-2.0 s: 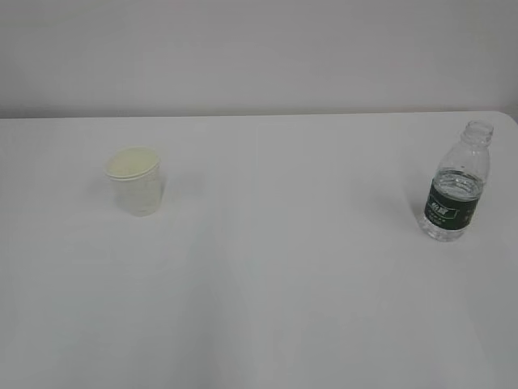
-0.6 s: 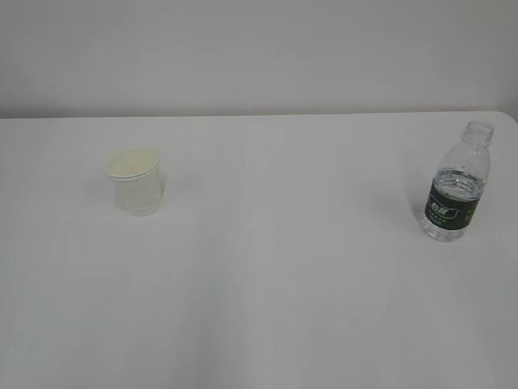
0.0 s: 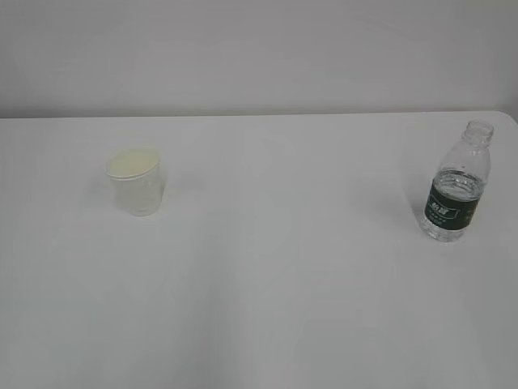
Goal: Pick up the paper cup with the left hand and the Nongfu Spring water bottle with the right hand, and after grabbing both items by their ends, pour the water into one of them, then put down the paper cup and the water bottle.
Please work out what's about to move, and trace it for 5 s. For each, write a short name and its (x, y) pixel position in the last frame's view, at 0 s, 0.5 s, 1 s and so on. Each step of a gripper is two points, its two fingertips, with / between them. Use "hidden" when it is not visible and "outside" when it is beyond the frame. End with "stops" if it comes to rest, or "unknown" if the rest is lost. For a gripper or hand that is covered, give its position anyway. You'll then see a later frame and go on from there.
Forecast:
robot's left gripper: outside outside outside outside outside outside outside outside/(19, 72) outside/(3, 97) outside/(25, 128) (67, 199)/(97, 208)
robot's right gripper: outside outside outside outside outside outside outside outside outside (509, 165)/outside (487, 193)/outside

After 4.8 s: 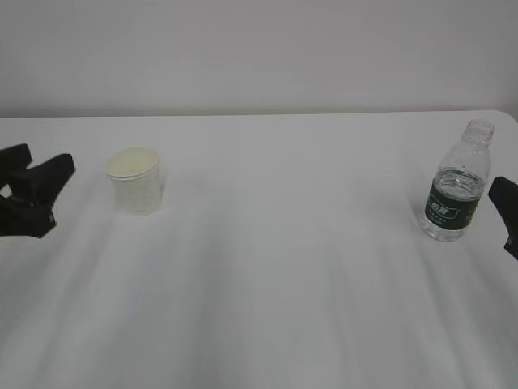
robot's left gripper: (42, 154)/(75, 162) (73, 217)/(102, 225) (70, 215)/(100, 223) stops
robot's right gripper: (492, 187)/outside (473, 225)/(516, 222) (451, 241)/(502, 235) (447, 213)/(499, 208) (432, 214)/(481, 210) (422, 206)/(469, 205) (420, 189)/(465, 188) (424, 188)/(461, 187) (426, 188)/(454, 187) (416, 193)/(443, 188) (422, 183)/(450, 176)

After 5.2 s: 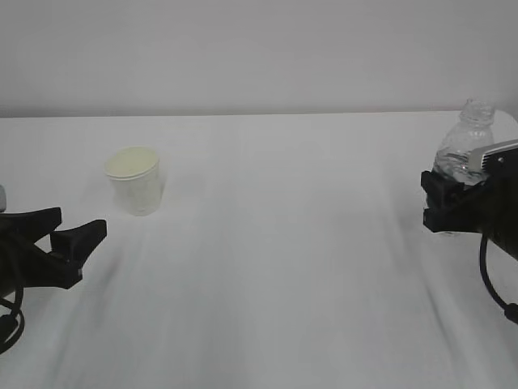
white paper cup: (135, 181) (135, 181) (135, 181) (135, 181) (135, 181) (136, 180) (136, 180) (136, 179) (136, 179) (148, 183) (165, 183)
clear water bottle with green label: (460, 169) (481, 166) (492, 173) (490, 174) (490, 174) (493, 173) (495, 172) (498, 172) (500, 171) stops
robot's left gripper: (67, 214)/(103, 223) (67, 214)/(103, 223) (82, 203)/(123, 216) (109, 202)/(149, 217) (113, 200)/(153, 210) (122, 186)/(160, 196) (129, 180)/(166, 189) (135, 180)/(171, 188) (140, 175)/(168, 182) (151, 178)/(175, 185) (178, 180)/(198, 194)
robot's right gripper: (424, 178)/(453, 171) (444, 177)/(476, 169) (452, 182)/(486, 173) (451, 183)/(484, 173) (451, 183)/(484, 173) (453, 183)/(486, 173) (456, 182)/(489, 173) (459, 181)/(492, 172) (463, 180)/(497, 172) stops

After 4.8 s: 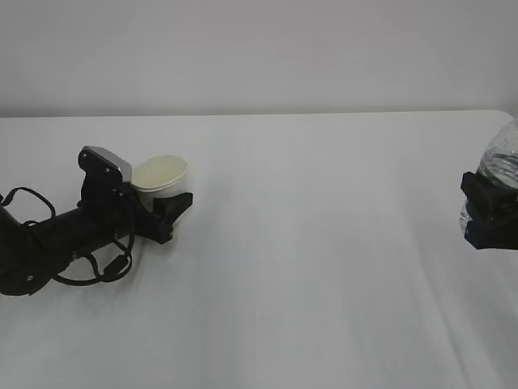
white paper cup: (161, 189) (171, 174) (187, 174) (222, 200) (292, 222) (311, 227) (325, 242) (337, 253) (358, 237) (376, 244) (385, 240)
clear water bottle with green label: (503, 169) (503, 169) (503, 169) (503, 169) (504, 176) (515, 185) (516, 194) (516, 180) (513, 182) (511, 186) (509, 188)
robot's left gripper: (172, 184)/(193, 196) (189, 168)/(207, 181) (201, 165)/(217, 178) (247, 198)/(259, 218) (316, 221)/(328, 249) (335, 225)/(348, 253) (348, 242)/(362, 273) (360, 253)/(374, 287) (377, 232)/(393, 266) (394, 245)/(410, 283) (403, 238)/(419, 279)
robot's right gripper: (465, 179)/(499, 172) (465, 179)/(499, 172) (465, 179)/(499, 172) (466, 179)/(501, 172) (466, 187)/(500, 179) (475, 198)/(510, 189) (485, 209)/outside (477, 193)/(510, 175) (472, 197)/(503, 174) (473, 199)/(501, 171) (474, 200)/(499, 168)

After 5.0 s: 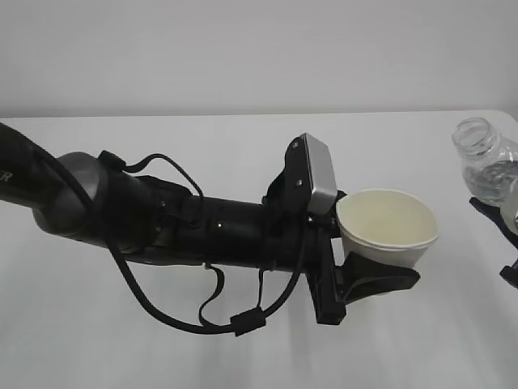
white paper cup: (385, 240) (395, 248) (405, 257) (403, 258) (401, 262) (402, 267) stops
robot's left gripper: (405, 236)/(421, 277) (405, 239)/(422, 278) (425, 254)/(445, 296) (420, 255)/(441, 295) (418, 259)/(438, 298) (420, 267)/(438, 308) stops
robot's right gripper: (474, 199)/(499, 167) (474, 196)/(496, 162) (474, 190)/(494, 154) (474, 191)/(491, 153) (475, 190)/(489, 152) (477, 190)/(487, 151) (479, 188)/(487, 150) (480, 185)/(488, 148) (482, 181)/(489, 144) (482, 180)/(489, 142) (482, 177)/(489, 139)

